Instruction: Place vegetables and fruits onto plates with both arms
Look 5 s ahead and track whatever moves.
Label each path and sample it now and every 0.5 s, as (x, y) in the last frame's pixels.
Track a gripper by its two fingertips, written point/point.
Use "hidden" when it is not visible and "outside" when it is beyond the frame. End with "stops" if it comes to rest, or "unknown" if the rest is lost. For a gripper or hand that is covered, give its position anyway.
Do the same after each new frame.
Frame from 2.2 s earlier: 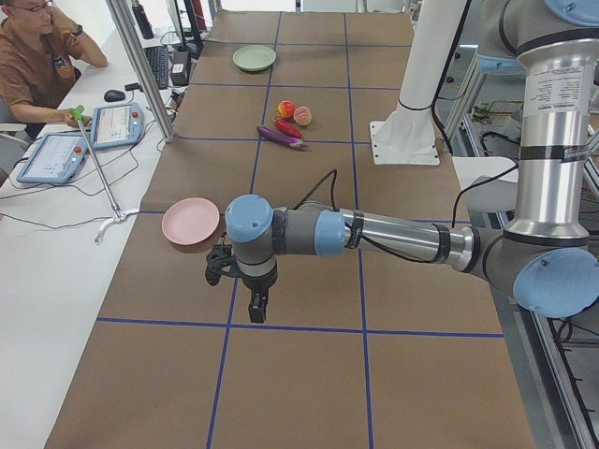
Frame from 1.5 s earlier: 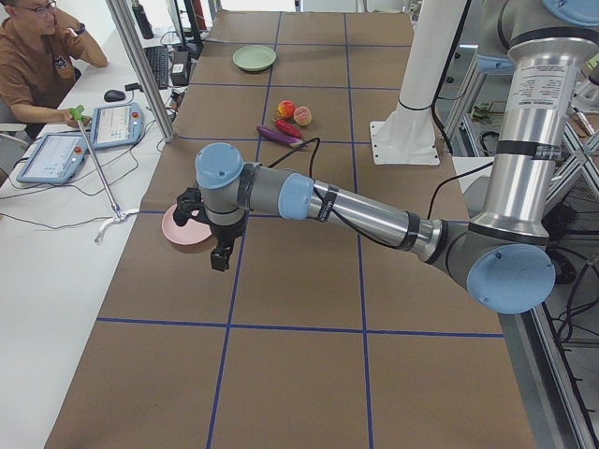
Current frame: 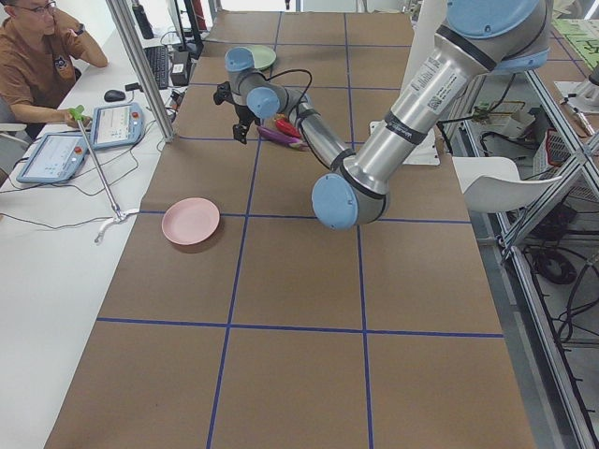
purple eggplant: (282, 138) (282, 138) (282, 138) (282, 138) (282, 138) (282, 138) (275, 136) (262, 132) (247, 136) (230, 158) (212, 181)
robot's left gripper: (244, 144)/(257, 128) (249, 131)/(258, 115) (258, 138)/(266, 123) (262, 140)/(270, 127) (268, 142)/(275, 129) (270, 143)/(276, 132) (272, 140)/(274, 134) (254, 130)/(256, 124) (239, 141)/(242, 133) (219, 155)/(221, 146) (201, 185)/(201, 177)
robot's right gripper: (288, 10)/(287, 3) (288, 12)/(286, 5) (288, 12)/(286, 5) (288, 12)/(286, 5) (288, 12)/(287, 6) (288, 12)/(287, 6) (287, 12)/(285, 5) (279, 10)/(278, 5) (276, 25)/(277, 20) (277, 58)/(279, 50) (274, 89)/(277, 81)

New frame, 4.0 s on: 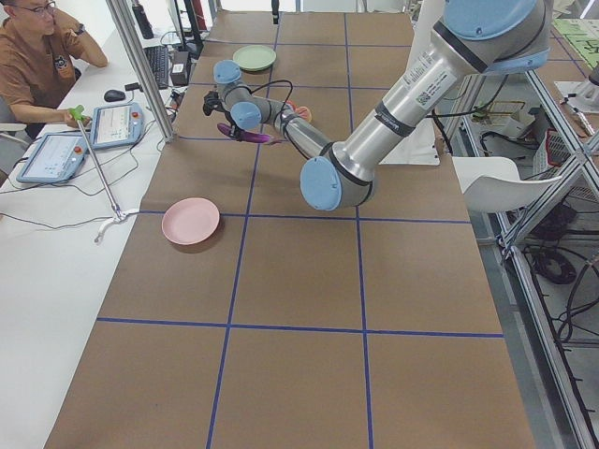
purple eggplant: (247, 136) (230, 158) (212, 181) (196, 203) (187, 216) (185, 222) (186, 225) stops
robot's left gripper: (239, 141)/(242, 133) (219, 155)/(221, 146) (201, 185)/(201, 177) (192, 212)/(191, 205) (181, 226)/(180, 219) (181, 230)/(181, 223) (179, 233)/(178, 220) (167, 232)/(167, 215) stops
robot's right gripper: (276, 25)/(277, 20) (277, 58)/(279, 50) (274, 89)/(277, 81) (273, 102)/(276, 92) (274, 103)/(277, 93) (274, 104)/(277, 94) (274, 104)/(277, 94) (276, 107)/(279, 97) (278, 112)/(280, 101) stops

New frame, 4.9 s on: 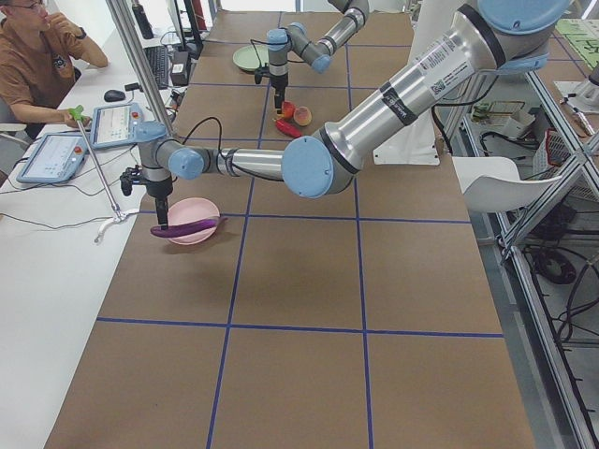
red-yellow pomegranate: (286, 109) (284, 106) (282, 103) (272, 91) hidden hidden hidden hidden hidden (261, 50) (261, 50)
robot's left gripper: (165, 229)/(165, 212) (166, 225)/(165, 208) (167, 219)/(167, 202) (183, 187)/(182, 171) (226, 145)/(225, 129) (249, 124)/(250, 108) (259, 122)/(261, 107) (264, 122)/(266, 107) (271, 123)/(274, 109) (274, 123)/(277, 109) (276, 128)/(278, 115)
robot's right gripper: (279, 114)/(282, 102) (280, 114)/(282, 105) (277, 106)/(279, 99) (263, 90)/(266, 82) (250, 70)/(252, 63) (245, 56)/(246, 47) (253, 52)/(253, 44) (256, 52)/(256, 44) (255, 49)/(255, 39) (248, 42)/(249, 31) (246, 37)/(248, 29)

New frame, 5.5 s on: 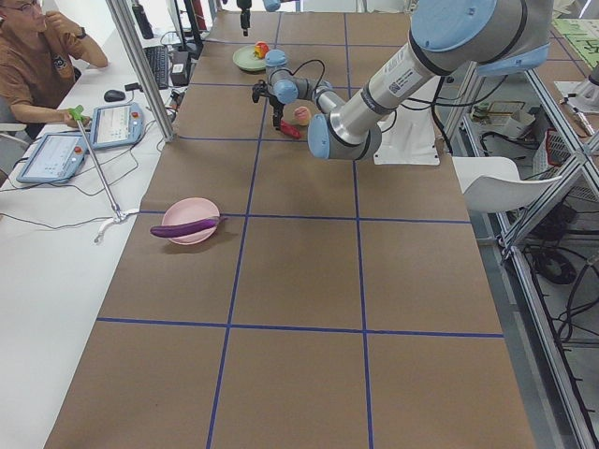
red chili pepper: (287, 128) (282, 126) (277, 124) (263, 128) (237, 139) (217, 149) (211, 158) (208, 166) (208, 172) stops
robot's left gripper: (278, 130)/(281, 118) (279, 130)/(281, 122) (274, 126)/(275, 121) (253, 125)/(254, 120) (222, 132)/(224, 127) (202, 156)/(204, 150) (197, 165)/(198, 159) (192, 169)/(194, 164) (192, 175)/(195, 169) stops
robot's right gripper: (246, 36)/(248, 28) (246, 36)/(248, 28) (245, 35)/(247, 28) (246, 44)/(250, 37) (256, 66)/(261, 59) (269, 92)/(274, 83) (279, 105)/(283, 95) (286, 110)/(290, 99) (289, 112)/(293, 101) (293, 115)/(297, 103) (296, 116)/(299, 104)

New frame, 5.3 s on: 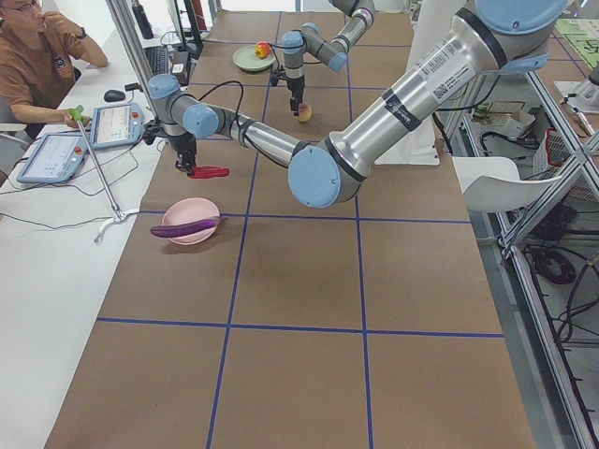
red chili pepper: (207, 172) (205, 177) (202, 182) (197, 189) (189, 198) (184, 206) (185, 211) (186, 215) stops
pale pink peach: (302, 111) (301, 106) (300, 100) (297, 95) (292, 89) (286, 81) (276, 68) (267, 54) (260, 46) (257, 51) (254, 55)
robot's left gripper: (192, 176)/(194, 170) (192, 177)/(194, 171) (188, 187)/(190, 181) (173, 199)/(175, 193) (165, 205)/(167, 199) (170, 207)/(172, 202) (165, 211)/(172, 195) (169, 198)/(176, 181) (190, 212)/(198, 192) (197, 221)/(206, 200) (197, 222)/(207, 201)
robot's right gripper: (296, 116)/(300, 105) (297, 112)/(301, 103) (294, 102)/(298, 93) (290, 95)/(294, 87) (285, 90)/(290, 82) (281, 86)/(286, 78) (270, 75)/(274, 67) (255, 56)/(257, 46) (255, 49)/(255, 39) (251, 55)/(251, 45) (252, 57)/(252, 47)

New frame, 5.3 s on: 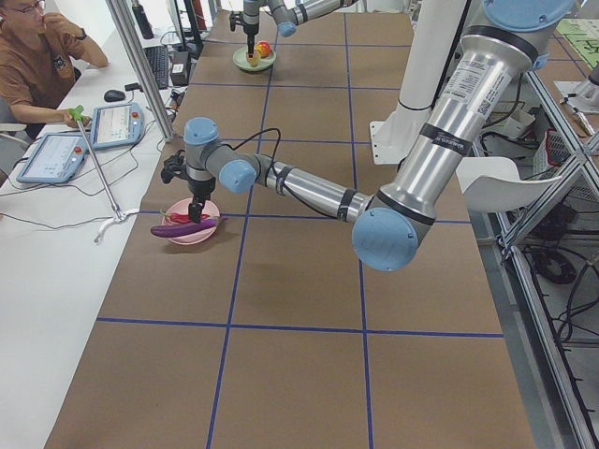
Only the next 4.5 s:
robot's left gripper: (197, 222)/(206, 201) (193, 232)/(206, 210) (207, 268)/(221, 241) (227, 303)/(236, 270) (254, 335)/(257, 300) (261, 342)/(263, 307) (259, 340)/(262, 305) (256, 344)/(260, 310) (256, 346)/(260, 311) (260, 348)/(264, 313)
robot's right gripper: (251, 57)/(251, 45) (249, 45)/(249, 34) (268, 23)/(267, 13) (283, 18)/(283, 10) (290, 16)/(291, 9) (295, 10)/(297, 4) stops

